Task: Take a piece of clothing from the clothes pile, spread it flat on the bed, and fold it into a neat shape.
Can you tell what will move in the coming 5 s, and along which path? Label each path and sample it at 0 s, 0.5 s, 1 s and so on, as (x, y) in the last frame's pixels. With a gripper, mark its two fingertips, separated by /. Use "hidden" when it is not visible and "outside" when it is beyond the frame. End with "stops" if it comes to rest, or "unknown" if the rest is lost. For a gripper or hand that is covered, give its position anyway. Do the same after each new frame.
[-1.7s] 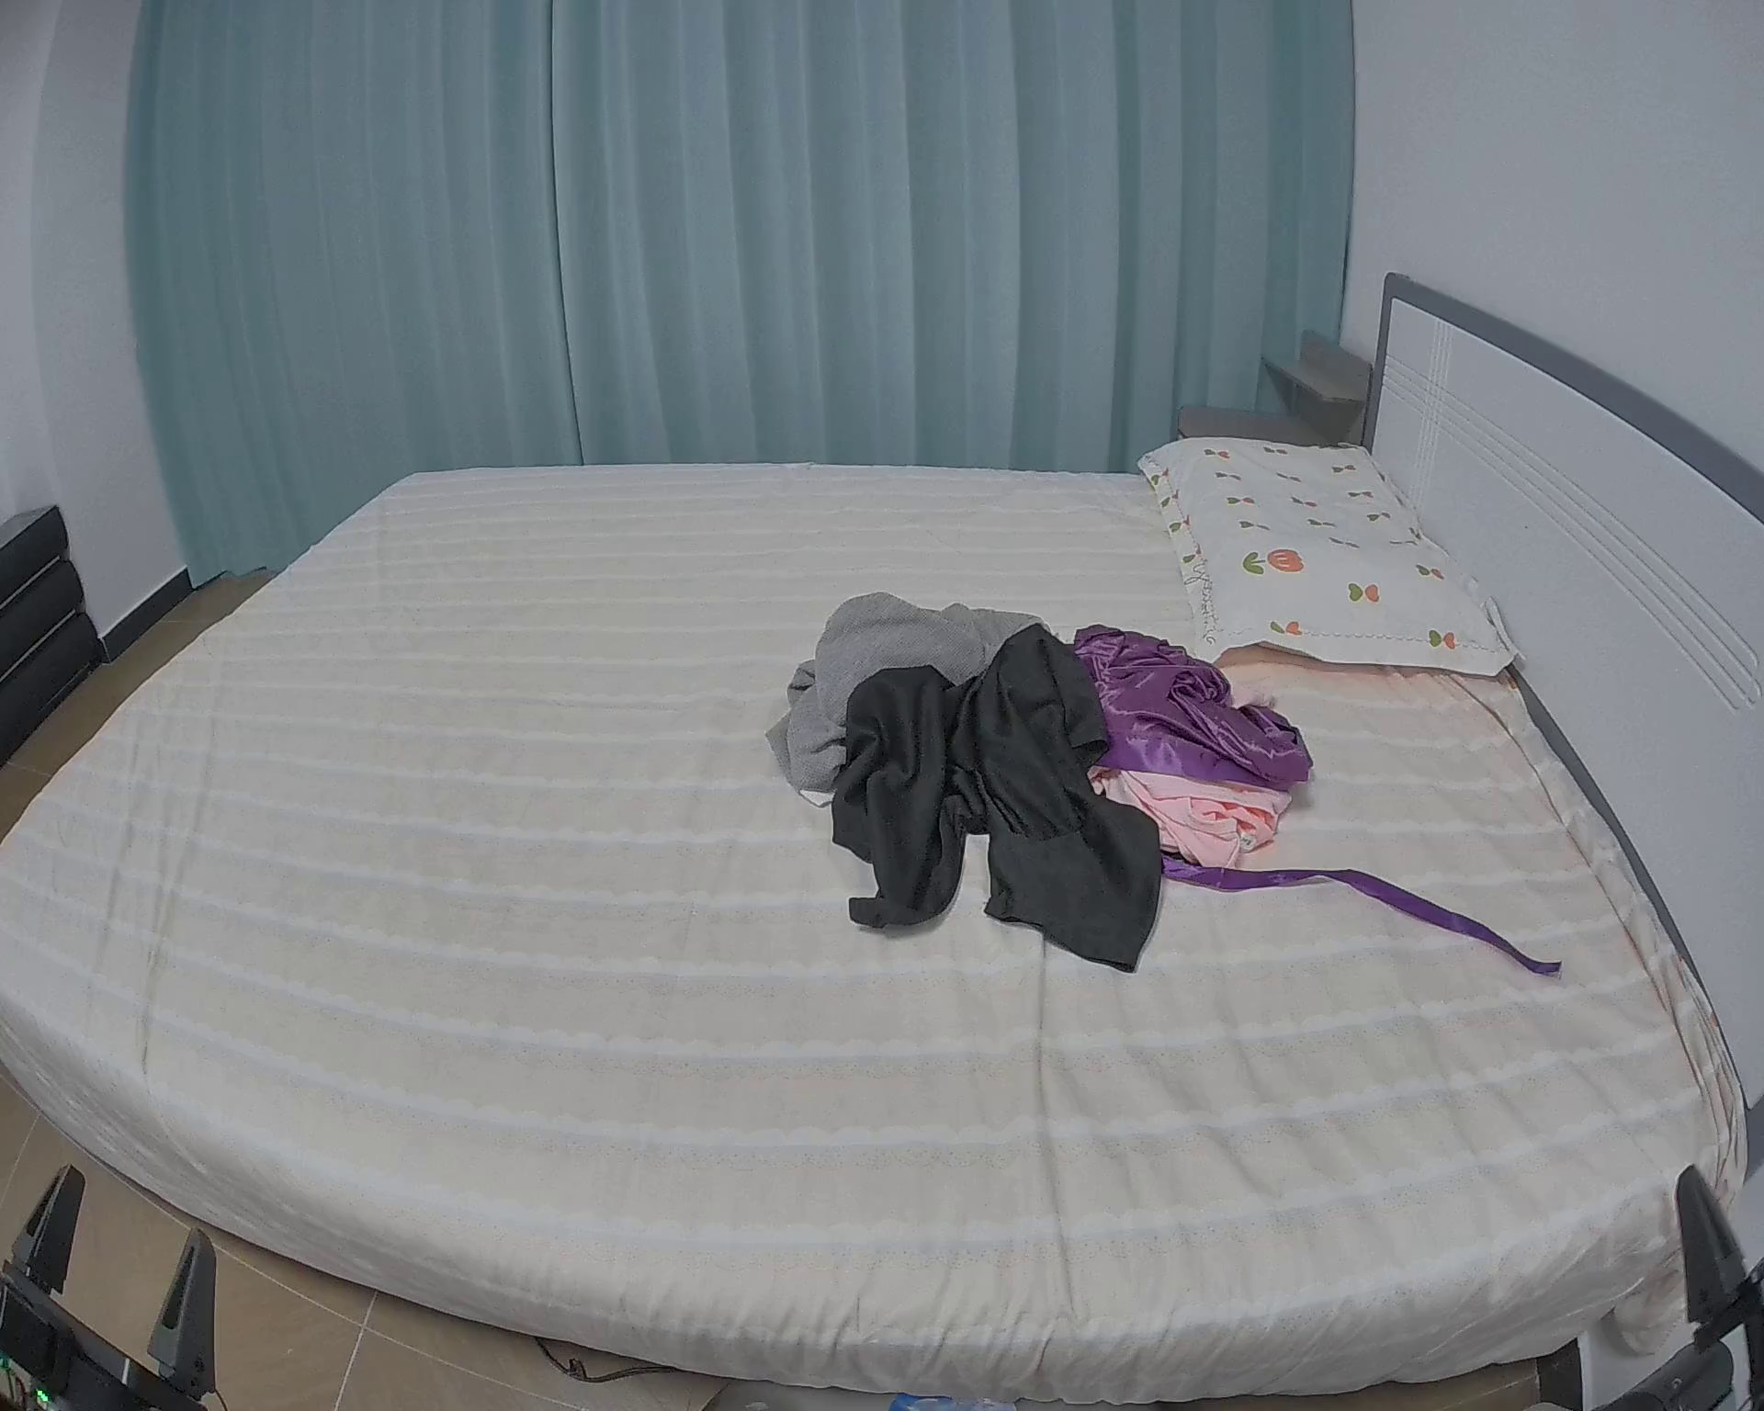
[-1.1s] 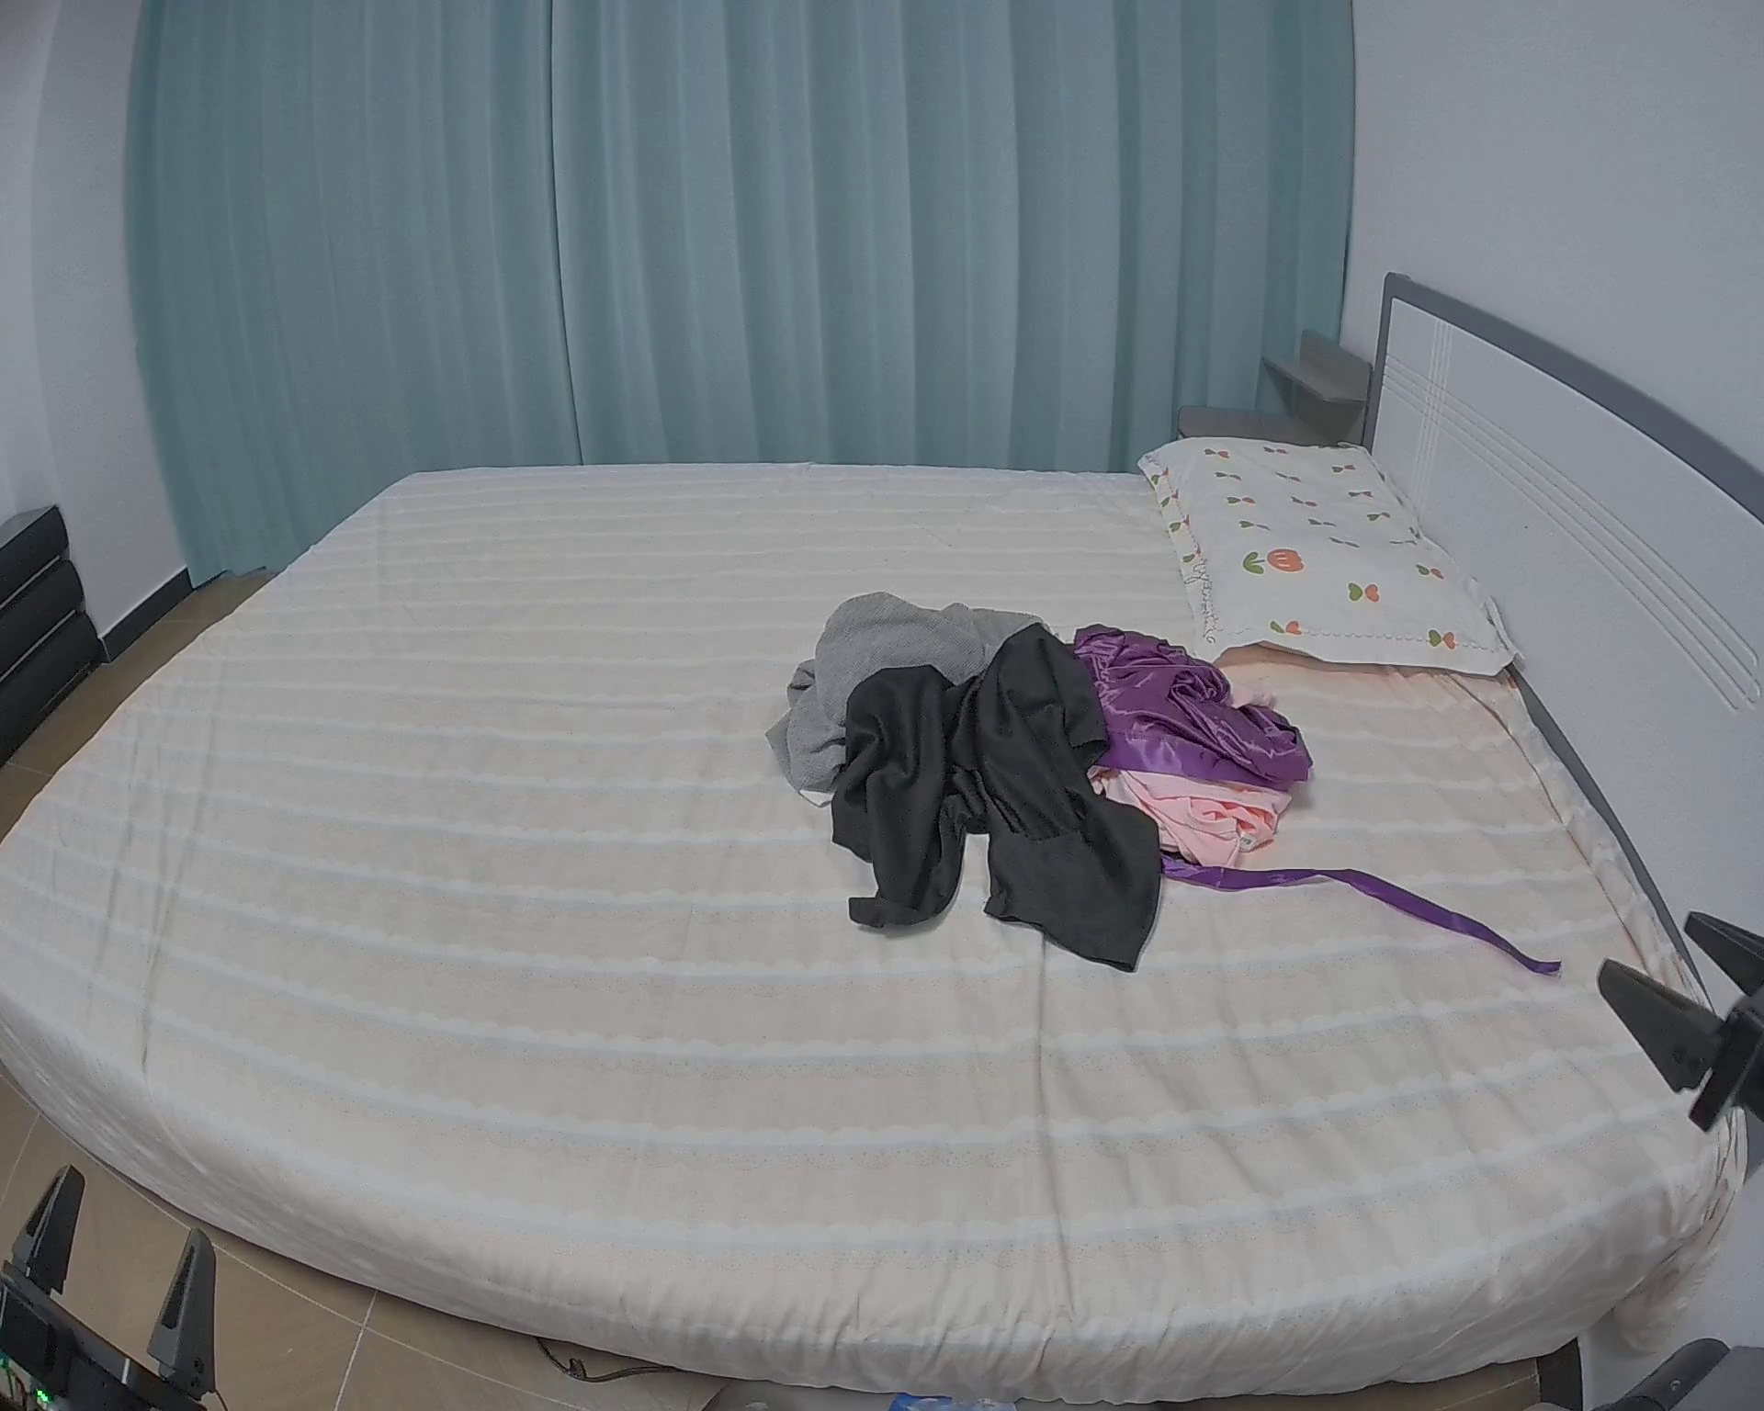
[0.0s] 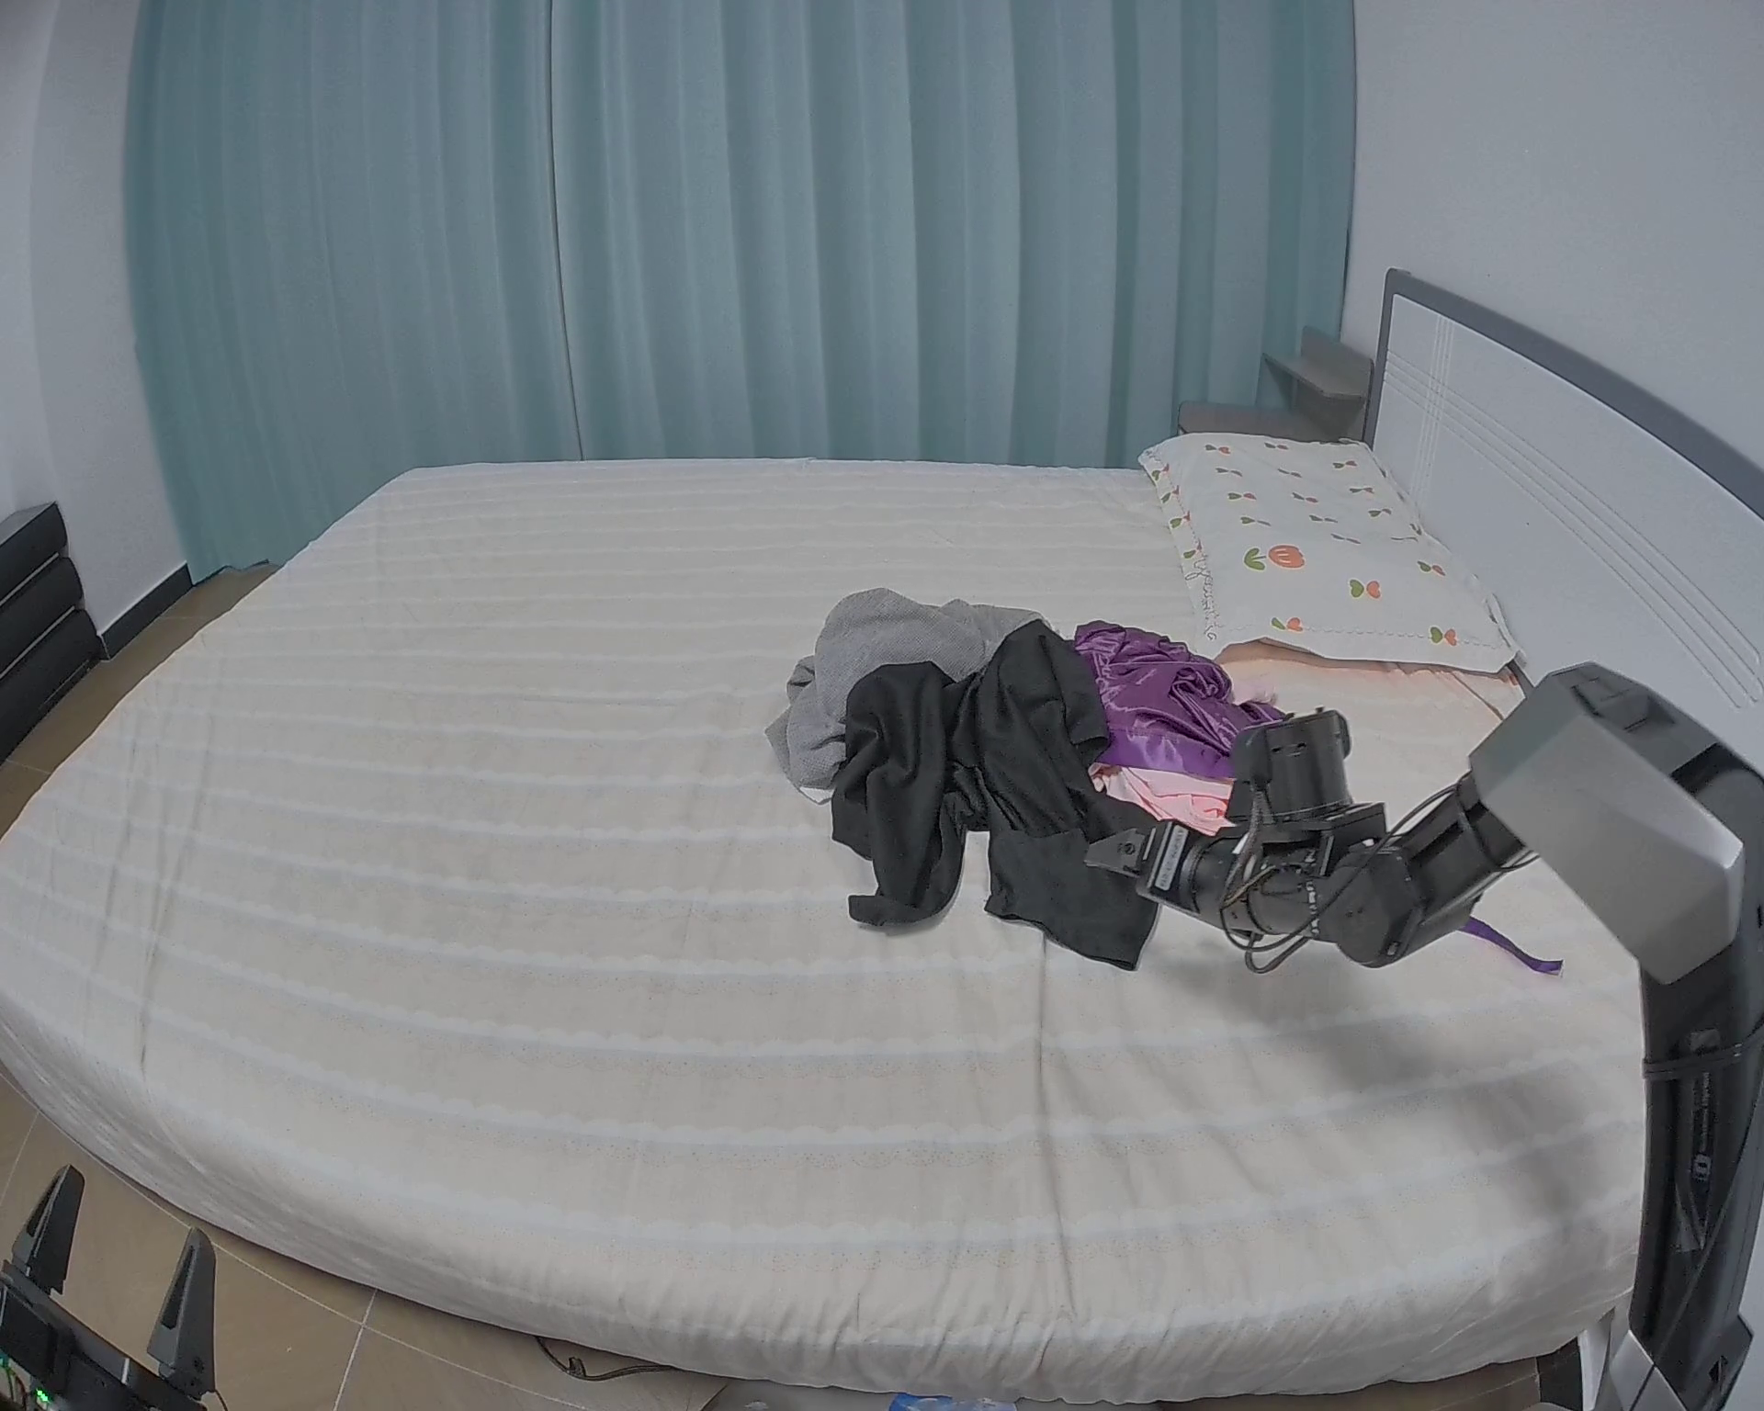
black T-shirt: (995, 785) (992, 784) (990, 782) (987, 780) (985, 804) (1048, 801) (1117, 787) (1156, 777) (1148, 777) stops
robot's left gripper: (81, 1174)/(202, 1236) (81, 1174)/(202, 1236) (81, 1174)/(202, 1236) (81, 1174)/(202, 1236) (81, 1174)/(202, 1236) (20, 1114)/(122, 1176) (145, 1001)/(251, 1071) (470, 1018)/(599, 1080) (712, 1058)/(848, 1089) (811, 1051)/(939, 1067) (864, 991)/(983, 1002)
robot's right gripper: (1096, 858)/(1191, 901) (1061, 904)/(1155, 944) (1087, 920)/(1097, 925) (1093, 918)/(1098, 922) (1100, 829)/(1104, 834) (1135, 620)/(1139, 628) (1210, 451)/(1211, 461) (1218, 394)/(1219, 404) (1198, 393)/(1200, 403) (1171, 396)/(1173, 406) (1184, 390)/(1185, 400)

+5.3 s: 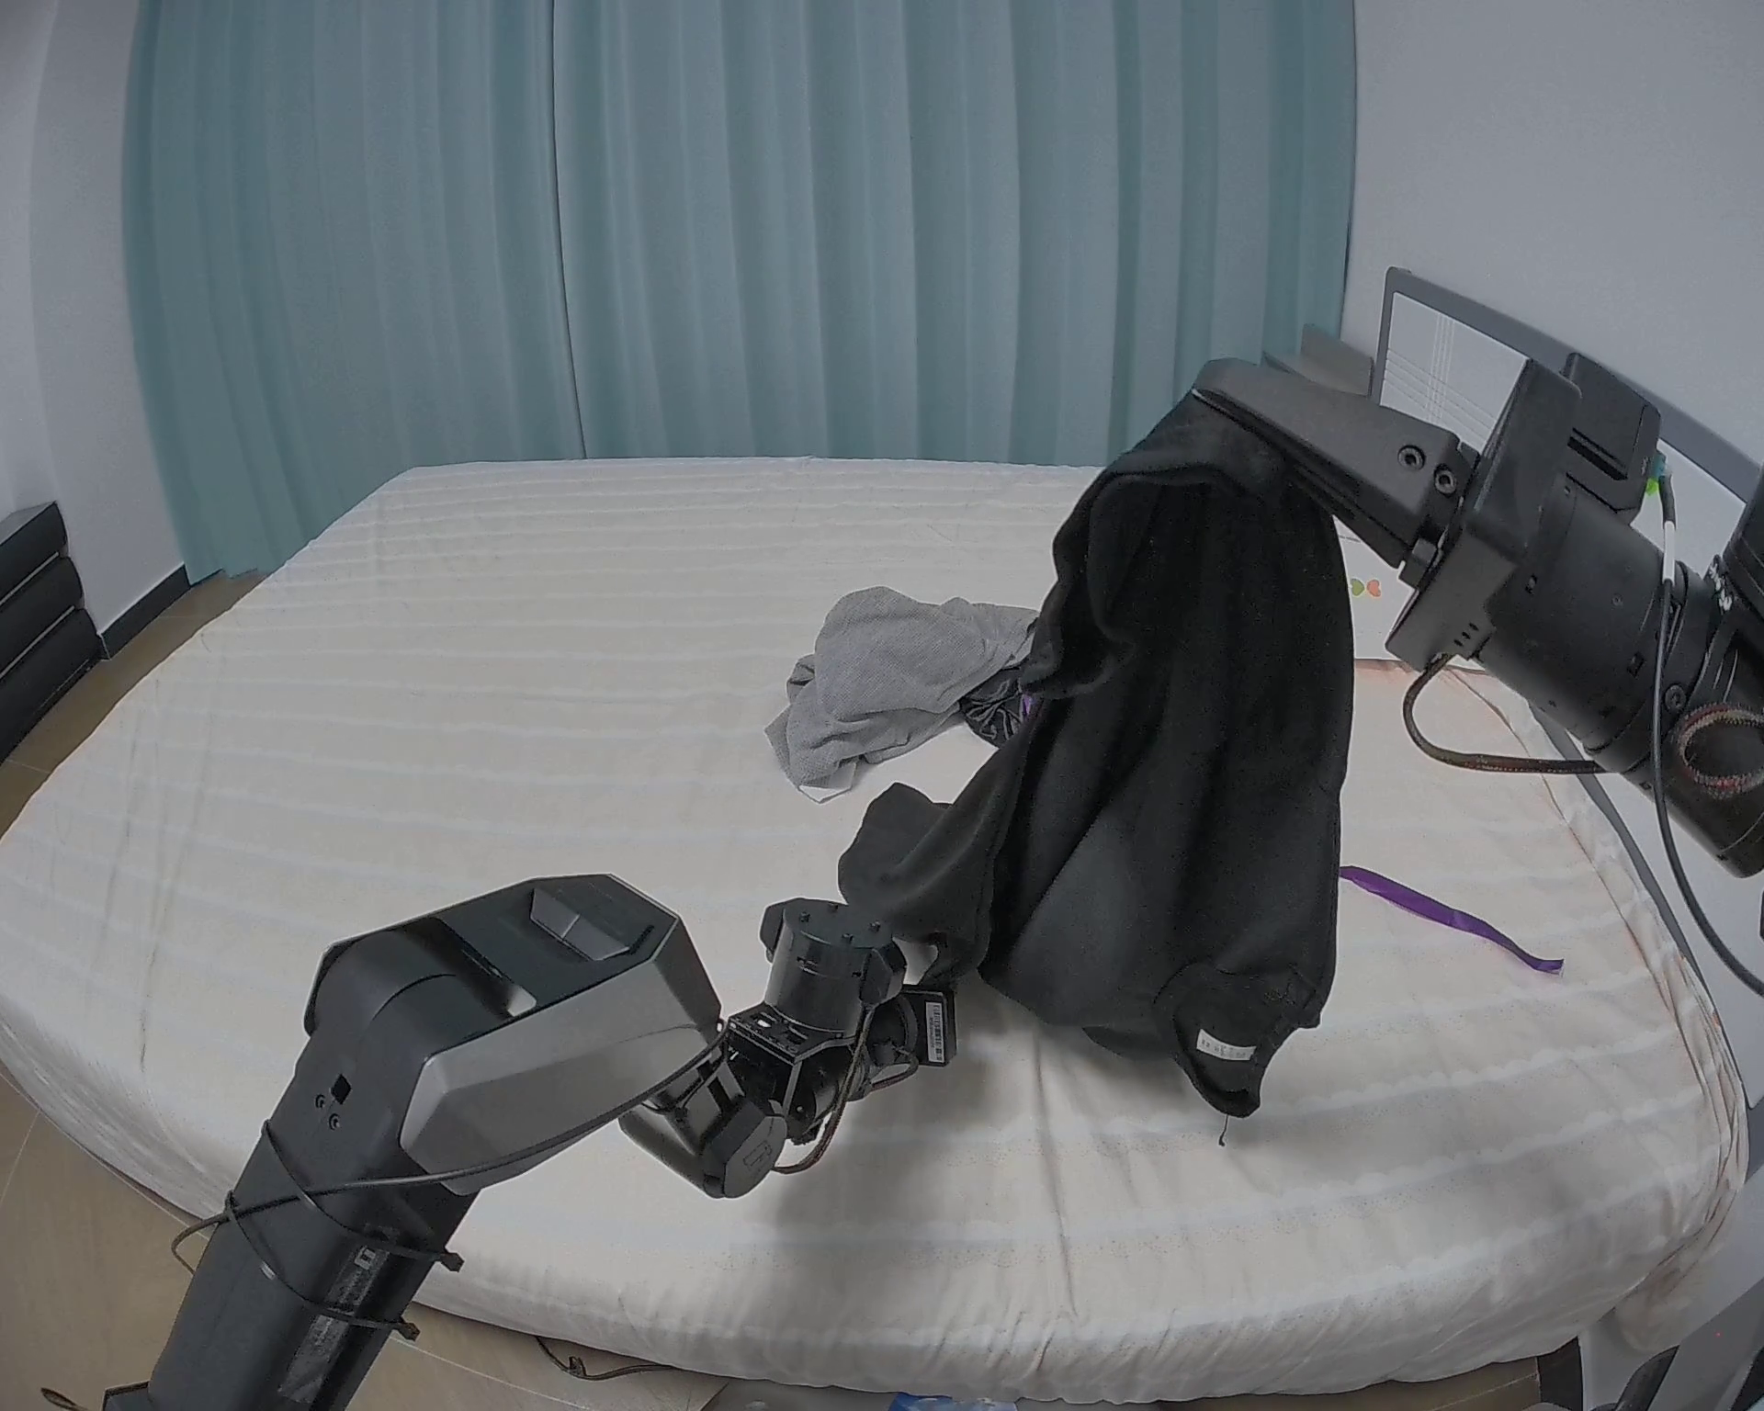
black T-shirt: (1152, 780) (1156, 807) (1147, 789) (1039, 877) (998, 965) (991, 971) (988, 950) (1020, 947) (1089, 941) (1114, 944) (1126, 948)
robot's left gripper: (893, 981)/(946, 984) (832, 921)/(840, 920) (695, 627)/(702, 622) (671, 770)/(678, 765) (681, 896)/(688, 891) (676, 935)/(683, 930) (678, 925)/(684, 919) (674, 912)/(680, 907) (669, 902)/(676, 896) (664, 891)/(670, 885) (660, 885)/(666, 879)
robot's right gripper: (1210, 379)/(1211, 389) (1242, 446)/(1245, 453) (1309, 273)/(1311, 280) (1212, 594)/(1215, 599) (1183, 770)/(1187, 775) (1197, 812)/(1200, 817) (1204, 811)/(1208, 816) (1219, 798)/(1224, 803) (1232, 784)/(1236, 788) stops

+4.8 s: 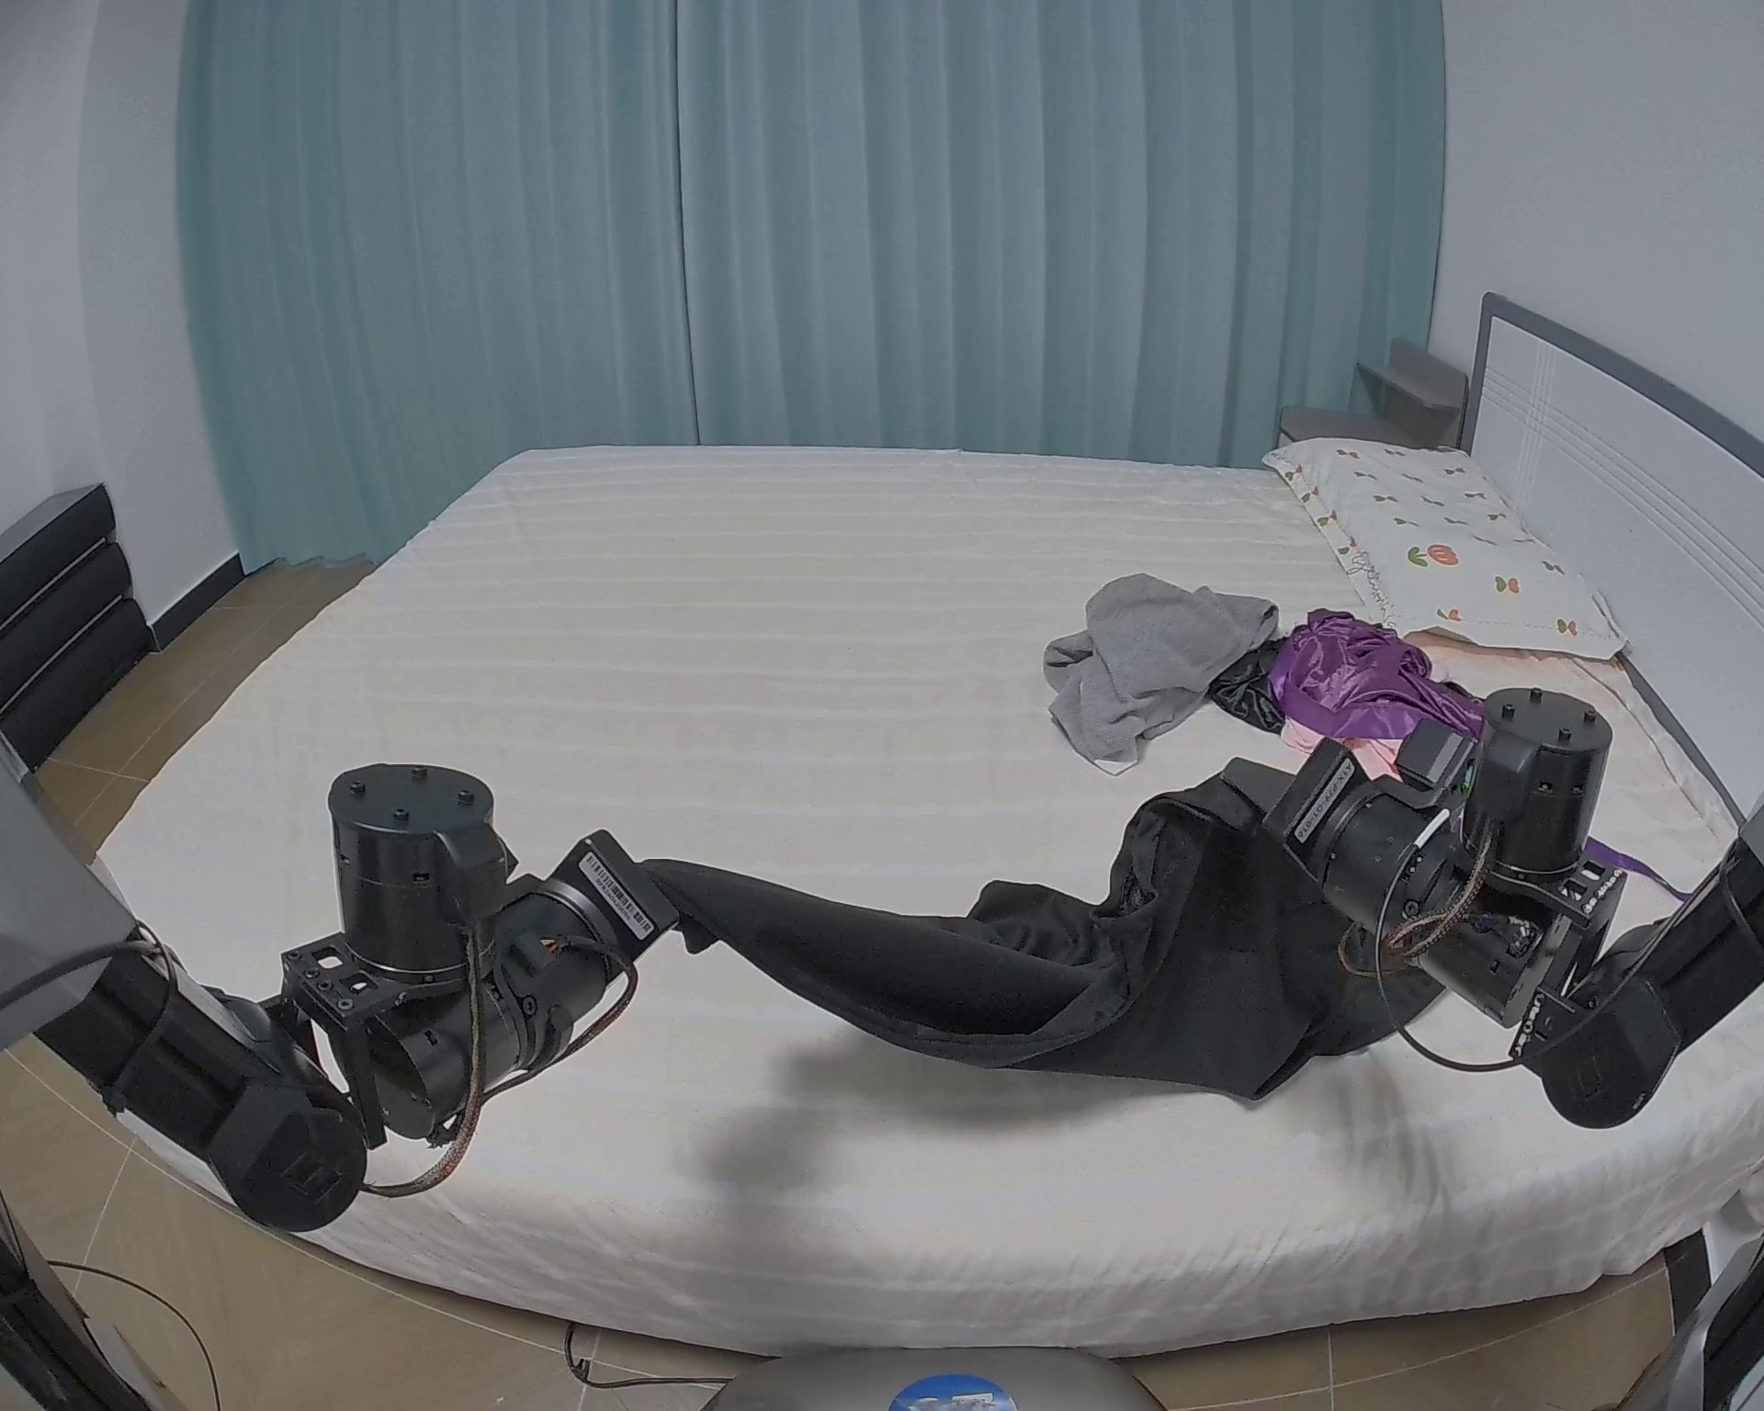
black T-shirt: (1125, 948) (1127, 948) (1130, 951) (1138, 967) (1099, 963) (1067, 832) (1052, 795) (1039, 873) (1017, 964) (989, 1050) (988, 1058)
robot's left gripper: (660, 885)/(666, 879) (660, 885)/(666, 879) (659, 888)/(665, 882) (661, 906)/(667, 900) (640, 912)/(646, 906) (556, 721)/(563, 713) (597, 531)/(604, 523) (645, 596)/(651, 590) (687, 737)/(692, 732) (654, 840)/(731, 774) (598, 898)/(683, 824)
robot's right gripper: (1233, 774)/(1238, 778) (1238, 771)/(1242, 776) (1238, 773)/(1242, 778) (1292, 806)/(1296, 811) (1398, 773)/(1401, 779) (1630, 486)/(1630, 495) (1542, 324)/(1545, 331) (1390, 392)/(1394, 398) (1285, 566)/(1289, 570) (1201, 722)/(1272, 769) (1265, 760)/(1336, 821)

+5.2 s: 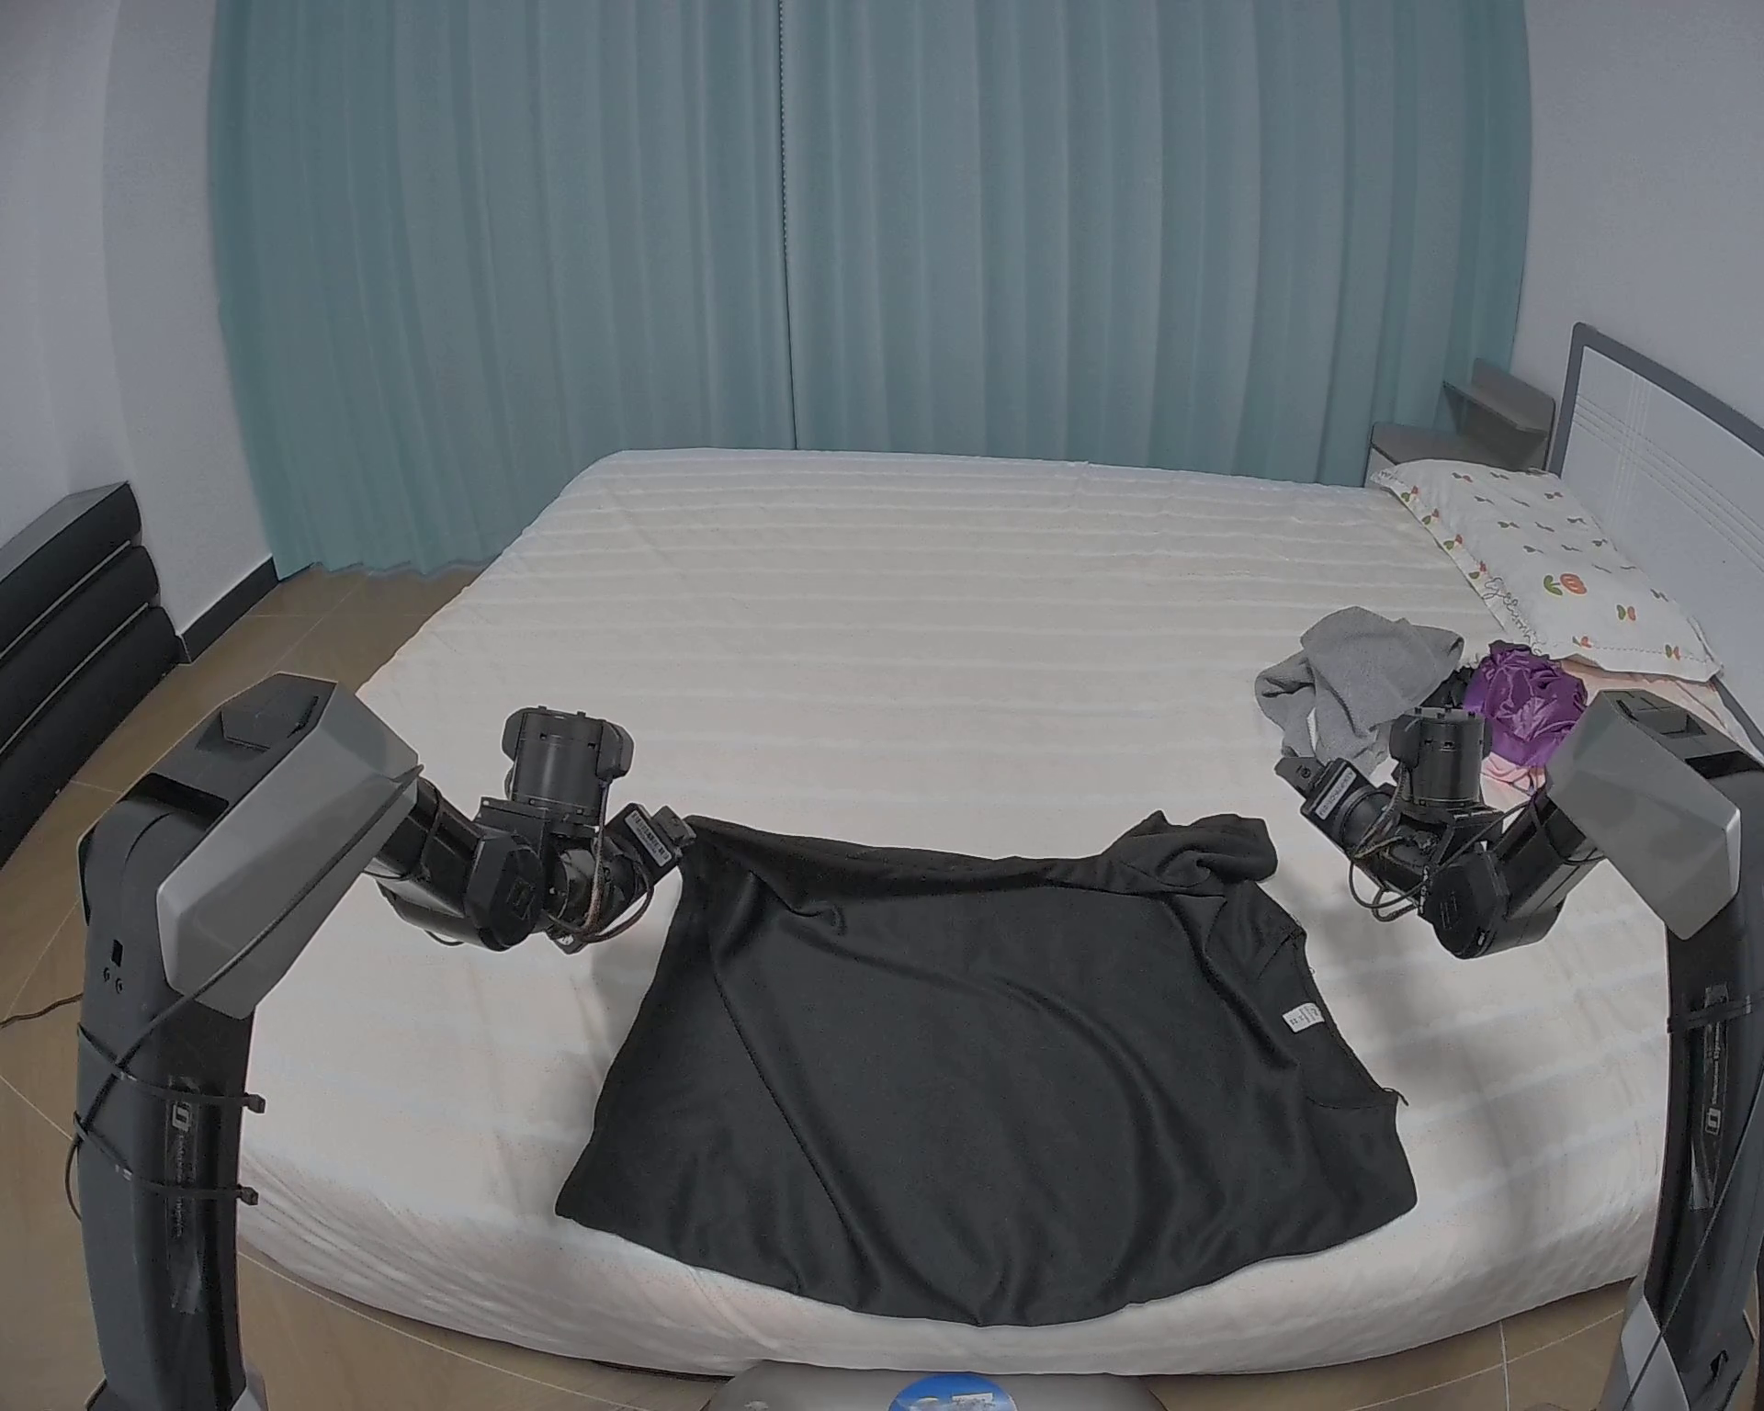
robot's left gripper: (598, 915)/(684, 840) (587, 872)/(649, 771) (578, 904)/(632, 798) (578, 937)/(629, 831) (575, 947)/(627, 842) (576, 953)/(628, 849) (580, 954)/(633, 849) (609, 890)/(673, 798) (657, 915)/(731, 839) (692, 861)/(701, 851) (654, 745)/(658, 740)
robot's right gripper: (1280, 774)/(1348, 839) (1252, 810)/(1319, 879) (1215, 822)/(1284, 890) (1179, 819)/(1248, 882) (1202, 821)/(1206, 824) (1201, 698)/(1205, 702) (1167, 730)/(1232, 784) (1219, 775)/(1289, 840) (1258, 791)/(1325, 858) (1247, 821)/(1315, 886) (1237, 847)/(1306, 908)

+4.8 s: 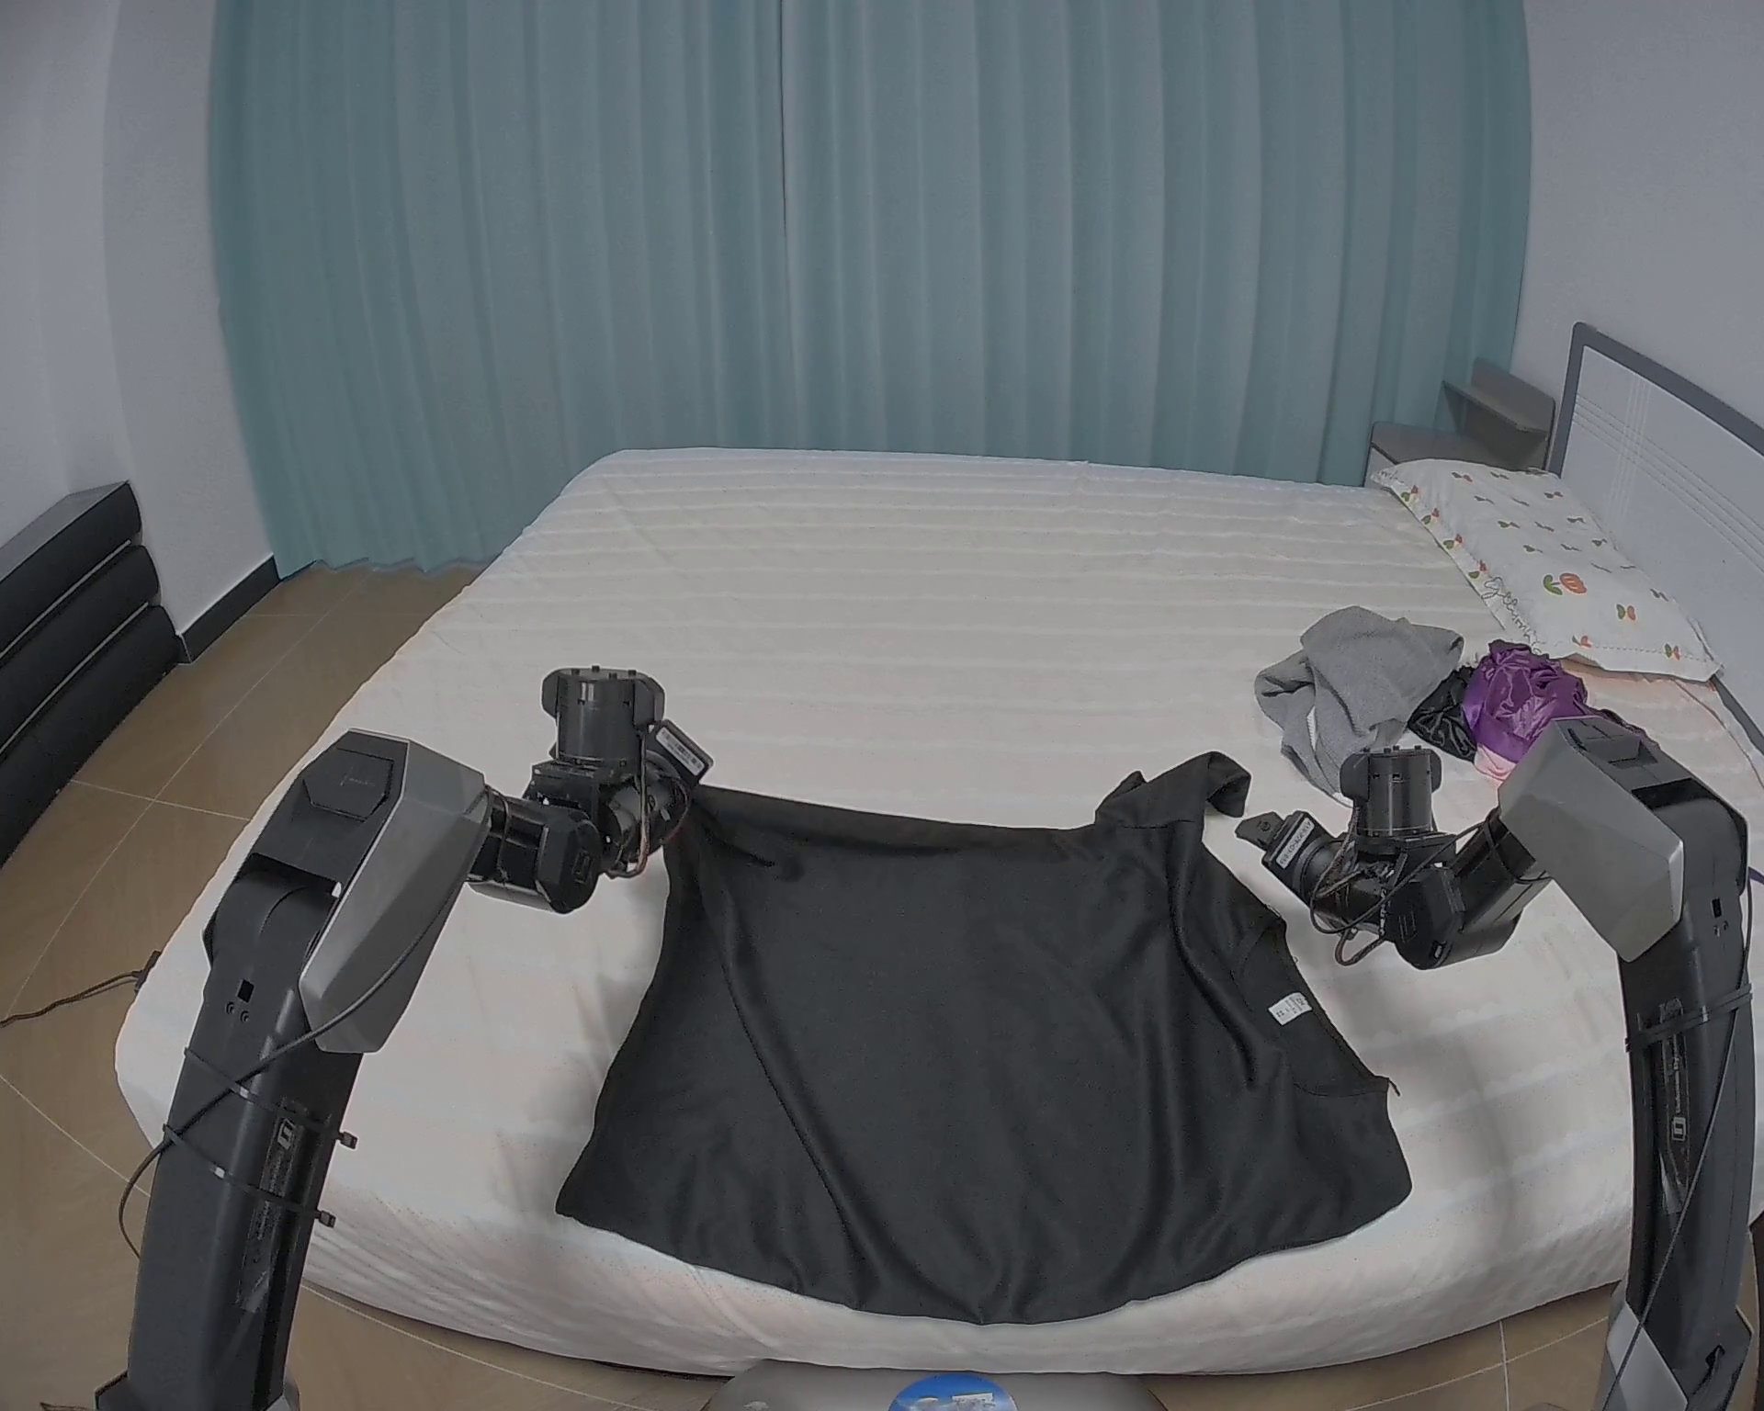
black T-shirt: (984, 1039) (981, 1041) (978, 1042) (981, 1037) (984, 1024) (984, 1006) (984, 988) (984, 971) stops
robot's left gripper: (671, 778)/(675, 773) (635, 776)/(672, 728) (608, 842)/(673, 763) (582, 889)/(651, 807) (569, 907)/(640, 823) (554, 959)/(628, 875) (545, 1041)/(621, 955) (569, 1123)/(662, 1050) (563, 1135)/(663, 1073) (602, 1116)/(608, 1113) (576, 1121)/(582, 1118)
robot's right gripper: (1243, 834)/(1311, 898) (1233, 861)/(1303, 918) (1230, 881)/(1288, 927) (1283, 887)/(1289, 892) (1330, 868)/(1336, 874) (1309, 845)/(1370, 910) (1343, 926)/(1402, 1001) (1355, 956)/(1411, 1031) (1351, 993)/(1409, 1065) (1340, 1035)/(1407, 1094) (1317, 1046)/(1386, 1099)

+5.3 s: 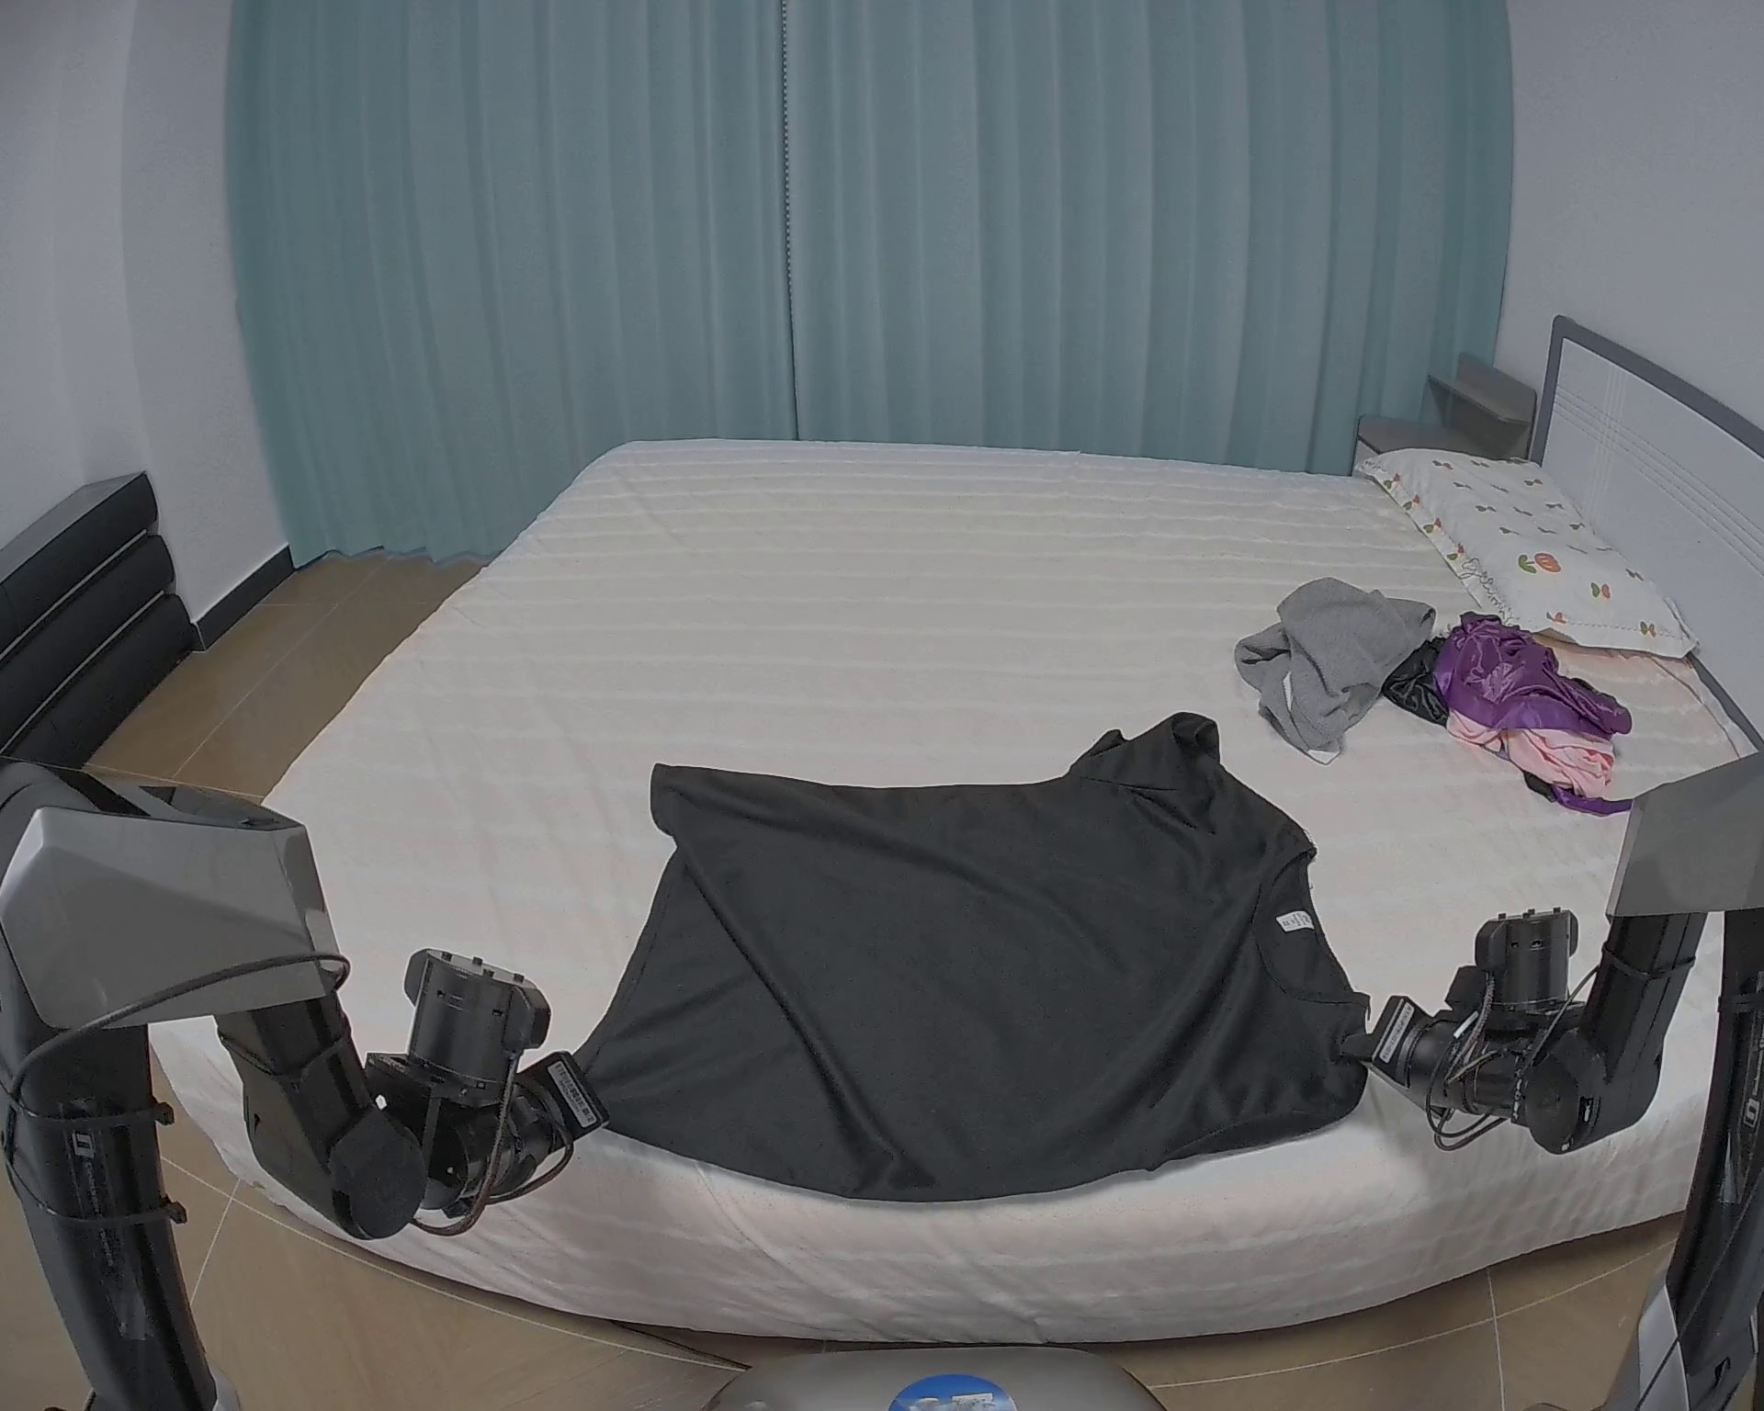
black T-shirt: (984, 965) (984, 944) (984, 924) (984, 920) (984, 920) (984, 920) (988, 927) (994, 938) (992, 957) (988, 979) (984, 1000)
robot's left gripper: (561, 1110)/(567, 1107) (546, 1065)/(552, 1062) (539, 1035)/(544, 1031) (540, 1038)/(545, 1034) (540, 1042)/(545, 1038) (539, 1042)/(544, 1038) (538, 1045)/(543, 1041) (529, 1063)/(534, 1059) (519, 1103)/(525, 1100) (504, 1179)/(510, 1178) (516, 1185)/(523, 1184)
robot's right gripper: (1347, 1047)/(1355, 1054) (1345, 963)/(1349, 966) (1318, 880)/(1322, 883) (1269, 858)/(1332, 920) (1274, 936)/(1341, 993) (1233, 997)/(1305, 1044) (1245, 1022)/(1249, 1024) (1335, 1045)/(1339, 1048) (1392, 1088)/(1396, 1090) (1395, 1164)/(1399, 1166) (1340, 1161)/(1409, 1177)

